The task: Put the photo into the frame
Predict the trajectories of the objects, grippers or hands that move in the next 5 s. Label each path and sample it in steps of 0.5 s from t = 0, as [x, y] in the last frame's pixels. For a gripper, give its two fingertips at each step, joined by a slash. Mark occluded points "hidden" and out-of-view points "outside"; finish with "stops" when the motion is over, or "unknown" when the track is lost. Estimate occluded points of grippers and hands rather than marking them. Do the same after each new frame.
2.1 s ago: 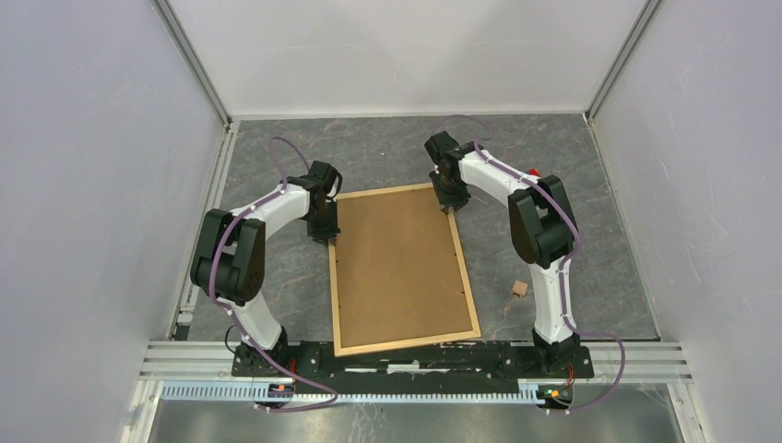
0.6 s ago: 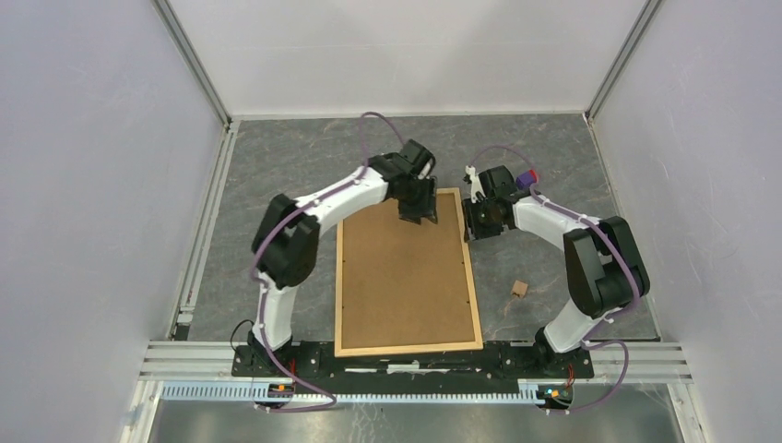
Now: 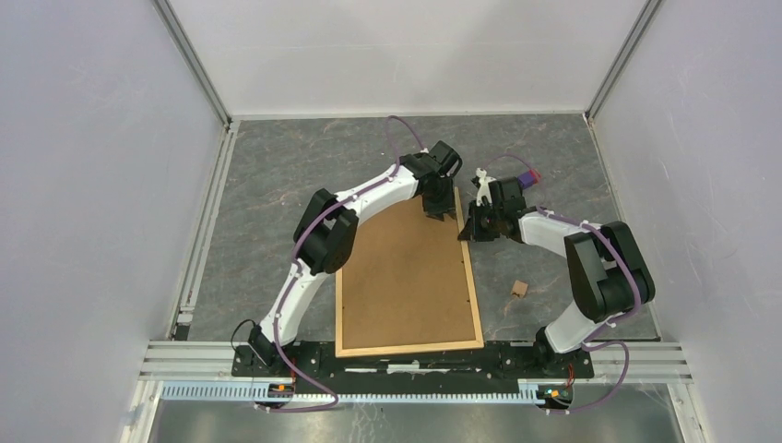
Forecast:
wooden picture frame: [403, 272] [403, 272] [403, 272] [403, 272] [403, 272] [403, 272] [408, 267] [415, 259] [423, 251] stops
robot's left gripper: [446, 219]/[455, 218] [445, 220]/[457, 219] [445, 220]/[457, 219] [445, 221]/[455, 219] [444, 220]/[455, 219] [443, 220]/[453, 219] [439, 220]/[451, 220] [342, 220]/[364, 217] [327, 240]/[345, 236] [339, 233]/[356, 227] [349, 230]/[360, 226]
robot's right gripper: [463, 237]/[463, 237] [463, 237]/[463, 237] [463, 237]/[463, 237] [463, 237]/[463, 237] [463, 237]/[463, 237] [463, 237]/[463, 237] [464, 237]/[464, 237] [466, 228]/[466, 228] [471, 205]/[476, 204] [469, 190]/[478, 188] [470, 176]/[478, 173]

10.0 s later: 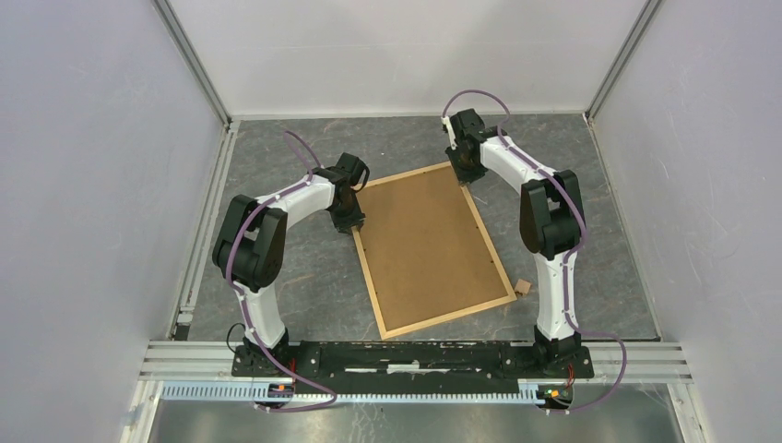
wooden picture frame: [424, 247] [424, 247] [424, 247] [424, 247] [424, 247] [424, 247] [424, 247] [424, 247] [421, 247] [403, 238] [380, 225]
robot's left gripper: [350, 231]/[357, 229] [350, 231]/[357, 229] [350, 231]/[357, 229] [350, 231]/[357, 229] [350, 231]/[357, 229] [350, 231]/[357, 229] [351, 231]/[357, 229] [350, 231]/[358, 229] [354, 232]/[369, 228] [353, 193]/[374, 183] [331, 190]/[362, 181]
robot's right gripper: [463, 183]/[470, 181] [464, 188]/[470, 186] [463, 189]/[469, 187] [464, 187]/[471, 185] [465, 187]/[472, 185] [465, 188]/[472, 185] [461, 190]/[472, 186] [457, 188]/[477, 185] [472, 237]/[489, 233] [444, 249]/[461, 247] [446, 226]/[466, 220]

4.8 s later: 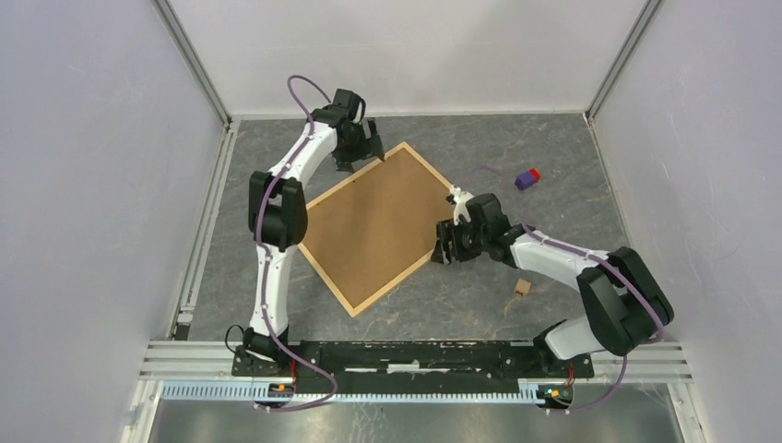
robot's left gripper: [355, 169]/[382, 159] [304, 238]/[334, 228] [321, 265]/[339, 256] [301, 262]/[325, 249] [304, 272]/[328, 261] [311, 258]/[318, 256] stops
robot's right gripper: [432, 258]/[449, 252] [460, 191]/[479, 188] [459, 209]/[472, 206] [465, 220]/[474, 218] [464, 249]/[473, 247] [471, 222]/[484, 218] [475, 231]/[483, 228] [474, 234]/[482, 232] stops

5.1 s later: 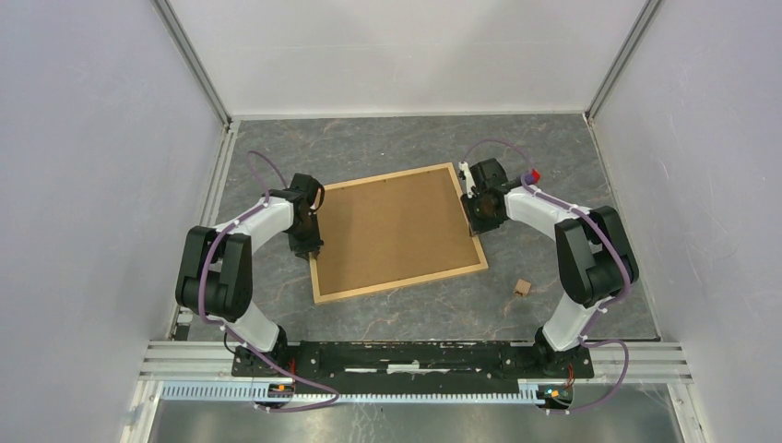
robot's left gripper: [312, 258]/[316, 257] [312, 258]/[316, 257] [311, 258]/[315, 257] [312, 258]/[316, 257] [312, 258]/[316, 257] [312, 258]/[316, 257] [312, 258]/[316, 257] [314, 258]/[318, 258] [314, 258]/[318, 257] [313, 257]/[320, 256] [325, 259]/[353, 251]
robot's right gripper: [471, 234]/[478, 232] [464, 235]/[473, 234] [459, 226]/[473, 223] [457, 189]/[464, 187] [459, 192]/[465, 191] [459, 188]/[465, 187] [457, 188]/[464, 187] [455, 187]/[463, 186] [443, 187]/[457, 185] [463, 207]/[479, 203] [474, 212]/[474, 212]

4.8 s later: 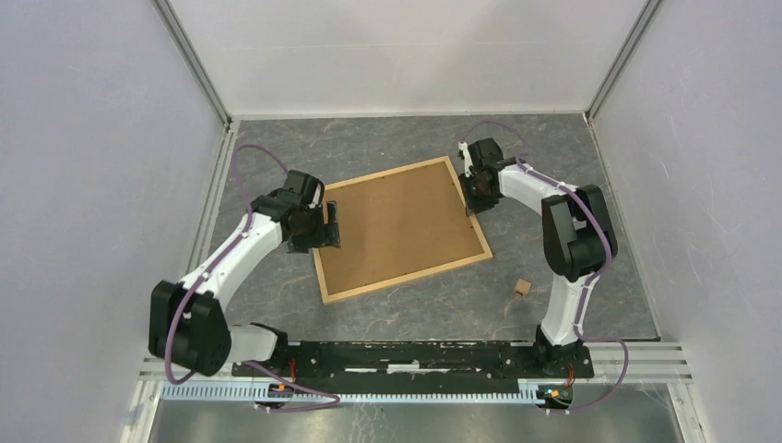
wooden picture frame: [393, 226] [401, 223] [393, 228] [387, 230] [386, 230] [385, 239] [386, 244] stops
robot's left gripper: [310, 250]/[339, 245] [362, 289]/[386, 276] [372, 296]/[394, 278] [333, 274]/[354, 256] [326, 270]/[347, 257] [320, 266]/[341, 257] [315, 260]/[332, 254] [315, 260]/[329, 255] [315, 260]/[325, 256] stops
robot's right gripper: [469, 212]/[475, 211] [483, 225]/[483, 225] [478, 248]/[478, 248] [451, 263]/[476, 254] [441, 196]/[465, 189] [450, 223]/[470, 217] [468, 239]/[482, 235] [466, 237]/[473, 235] [464, 243]/[468, 241] stops

